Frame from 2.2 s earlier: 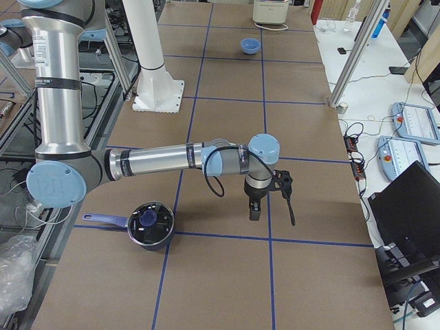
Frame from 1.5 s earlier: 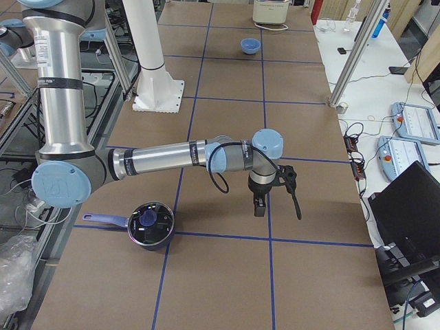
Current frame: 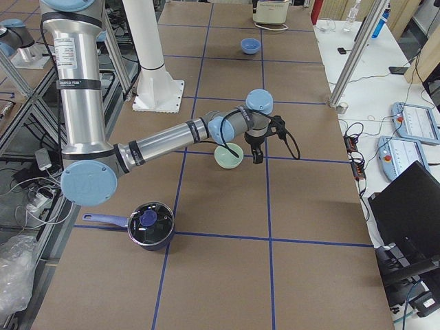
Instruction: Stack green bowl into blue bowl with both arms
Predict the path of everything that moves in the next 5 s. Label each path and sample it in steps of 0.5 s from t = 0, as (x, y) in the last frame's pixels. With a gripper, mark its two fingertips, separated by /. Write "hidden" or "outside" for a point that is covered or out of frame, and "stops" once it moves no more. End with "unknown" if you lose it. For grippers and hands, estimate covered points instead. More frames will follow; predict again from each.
blue bowl: (250, 46) (250, 46) (250, 46) (250, 46) (250, 46) (250, 46) (251, 47) (252, 49) (253, 53) (254, 57) (254, 59)
green bowl: (228, 156) (228, 156) (228, 156) (228, 156) (228, 156) (228, 156) (228, 156) (231, 153) (235, 146) (240, 139) (245, 123)
robot's left gripper: (253, 10)/(253, 15) (253, 21)/(253, 26) (253, 27)/(253, 32) (251, 33)/(251, 38) (249, 39)/(249, 42) (249, 41)/(249, 42) (249, 41)/(249, 42) (249, 42)/(249, 42) (252, 42)/(252, 42) (253, 47)/(253, 48) (246, 60)/(246, 60)
robot's right gripper: (246, 144)/(251, 162) (239, 154)/(244, 172) (234, 158)/(239, 175) (231, 155)/(235, 172) (229, 156)/(233, 170) (228, 161)/(230, 169) (229, 167)/(230, 170) (229, 167)/(230, 168) (232, 162)/(232, 163) (241, 154)/(241, 155) (251, 132)/(252, 133)

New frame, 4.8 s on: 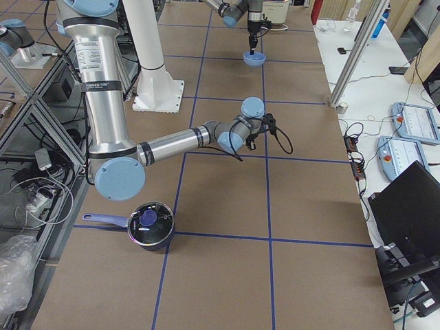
blue bowl: (254, 59) hidden hidden hidden (233, 94) stops
green bowl: (243, 135) (247, 110) (251, 87) (249, 83) (246, 79) (242, 79) (239, 78) (236, 80) (235, 83) (233, 86) (233, 89)
robot's left gripper: (250, 54)/(250, 54) (240, 69)/(240, 70) (231, 81)/(232, 81) (230, 85)/(230, 86) (229, 87)/(229, 87) (230, 84)/(231, 87) (236, 73)/(238, 78) (240, 67)/(241, 72) (243, 62)/(244, 66) stops
robot's right gripper: (247, 144)/(248, 145) (255, 119)/(255, 121) (253, 97)/(253, 98) (249, 89)/(249, 90) (248, 89)/(248, 90) (245, 88)/(245, 89) (241, 89)/(241, 90) (238, 90)/(238, 91) (237, 91)/(237, 92) (236, 93)/(236, 94) (236, 95)/(236, 96)

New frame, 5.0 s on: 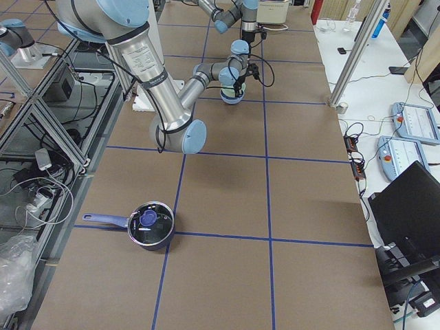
robot's left gripper: (244, 59)/(245, 64) (244, 59)/(245, 64) (244, 59)/(245, 64) (244, 59)/(245, 64) (250, 51)/(251, 55) (254, 29)/(253, 33) (254, 12)/(252, 16) (249, 2)/(247, 6) outside/(243, 3) outside outside
robot's right gripper: (236, 95)/(236, 96) (235, 95)/(235, 96) (234, 95)/(235, 98) (236, 87)/(240, 99) (252, 86)/(257, 100) (264, 99)/(271, 114) (274, 116)/(280, 133) (257, 177)/(264, 194) (241, 198)/(244, 219) (233, 204)/(233, 227) (232, 205)/(232, 228)

